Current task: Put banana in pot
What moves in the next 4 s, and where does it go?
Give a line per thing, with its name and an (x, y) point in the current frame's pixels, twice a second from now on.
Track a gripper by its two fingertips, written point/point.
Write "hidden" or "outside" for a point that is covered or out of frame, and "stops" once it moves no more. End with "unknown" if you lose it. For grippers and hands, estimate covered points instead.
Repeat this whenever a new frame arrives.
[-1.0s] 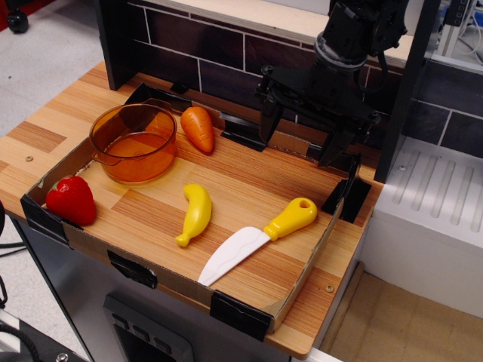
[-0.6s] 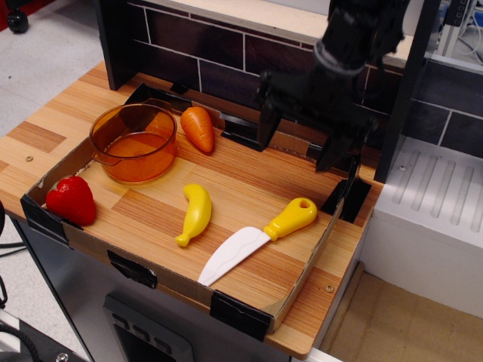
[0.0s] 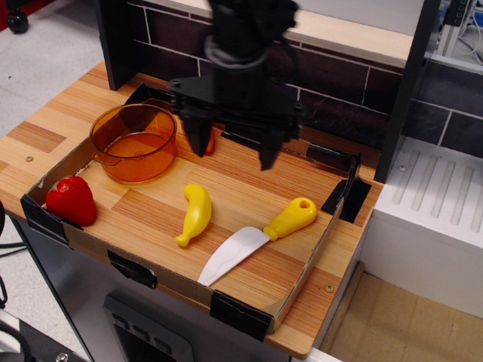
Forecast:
yellow toy banana: (196, 214) (196, 214) (196, 214) (196, 214) (198, 213) (191, 148) (152, 112) (138, 136) (146, 141)
black robot gripper: (200, 156)/(266, 169) (183, 187)/(250, 190) (177, 215)/(241, 214) (178, 223)/(235, 222) (183, 222)/(219, 222) (176, 159)/(213, 158) (137, 124)/(172, 120) (120, 134)/(161, 130) (121, 107)/(182, 103)

